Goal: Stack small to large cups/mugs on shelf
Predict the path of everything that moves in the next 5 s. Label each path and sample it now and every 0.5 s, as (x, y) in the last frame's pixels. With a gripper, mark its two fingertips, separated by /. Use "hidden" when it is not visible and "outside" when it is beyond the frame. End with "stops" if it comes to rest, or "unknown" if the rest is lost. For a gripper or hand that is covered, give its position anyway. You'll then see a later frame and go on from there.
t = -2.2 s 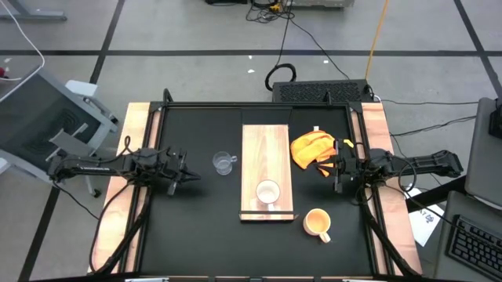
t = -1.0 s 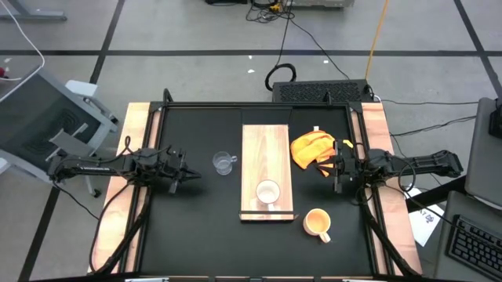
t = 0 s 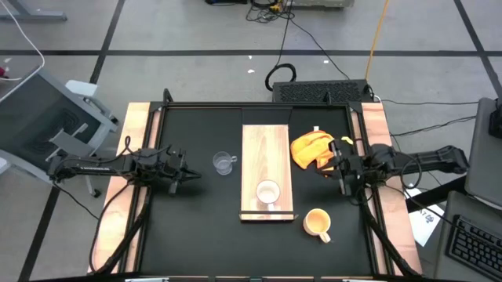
right gripper: (317, 169)/(317, 172) (316, 175)/(316, 177) (311, 186)/(311, 187) (315, 191)/(316, 193) (318, 198)/(320, 200) (315, 205)/(318, 210) (314, 205)/(324, 215) (314, 206)/(325, 215) (312, 208)/(323, 218) (310, 211)/(322, 220) (309, 212)/(320, 221)

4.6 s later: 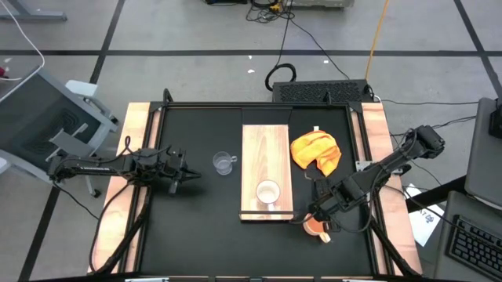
peach mug: (317, 224) (317, 224) (317, 224) (317, 224) (317, 223) (318, 222) (320, 220) (321, 217) (322, 209) (325, 202) (326, 201)
right gripper: (310, 211)/(322, 221) (309, 212)/(320, 221) (308, 214)/(320, 222) (310, 214)/(319, 222) (312, 215)/(318, 221) (313, 215)/(317, 220) (313, 214)/(317, 219) (316, 210)/(319, 215) (318, 200)/(321, 205) (322, 193)/(324, 197) (325, 192)/(327, 197)

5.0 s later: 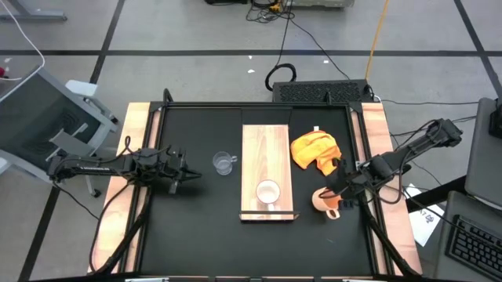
peach mug: (326, 201) (321, 199) (314, 187) (310, 179) (305, 167) (300, 158) (292, 155) (286, 152) (280, 151) (277, 151) (273, 152)
right gripper: (325, 192)/(327, 197) (321, 188)/(323, 193) (315, 175)/(317, 179) (311, 166)/(311, 171) (307, 154)/(308, 159) (303, 145)/(303, 149) (294, 143)/(294, 148) (287, 141)/(287, 145) (281, 140)/(280, 144) (277, 140)/(277, 145) (274, 141)/(273, 146)

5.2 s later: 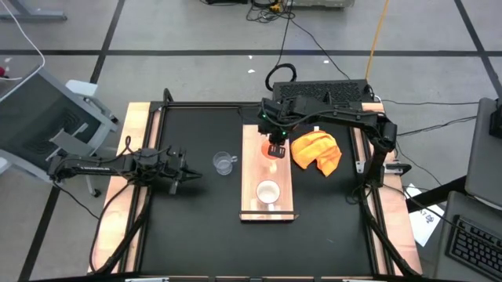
peach mug: (272, 153) (271, 153) (269, 156) (267, 157) (265, 158) stops
right gripper: (273, 142)/(272, 146) (271, 142)/(271, 146) (270, 144)/(269, 149) (268, 145)/(267, 150) (267, 146)/(266, 151) (266, 147)/(265, 151) (265, 147)/(265, 152) (265, 147)/(264, 153) (265, 146)/(264, 155) (266, 143)/(265, 155) (273, 129)/(271, 139)

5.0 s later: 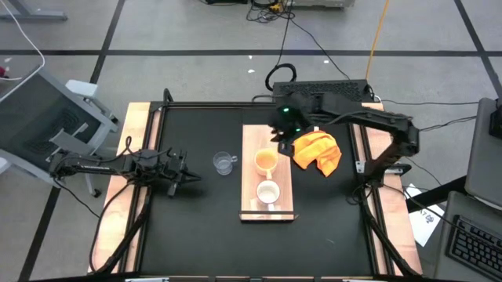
right gripper: (271, 131)/(270, 141) (294, 132)/(295, 139) (297, 147)/(298, 150) (297, 155)/(297, 157) (299, 157)/(300, 159) (301, 159)/(302, 160) (303, 163)/(304, 164) (305, 168)/(306, 169) (308, 173)/(308, 174) stops

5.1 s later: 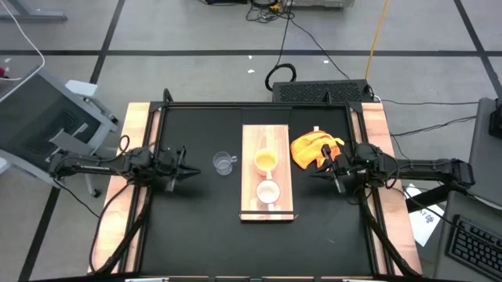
left gripper: (201, 172)/(201, 171) (200, 165)/(200, 159) (202, 160)/(202, 149) (209, 163)/(209, 150) (214, 162)/(211, 150) (218, 159)/(213, 148) (218, 162)/(215, 152) (219, 165)/(217, 157) (219, 164)/(220, 155) (221, 164)/(224, 155) (222, 166)/(226, 157)

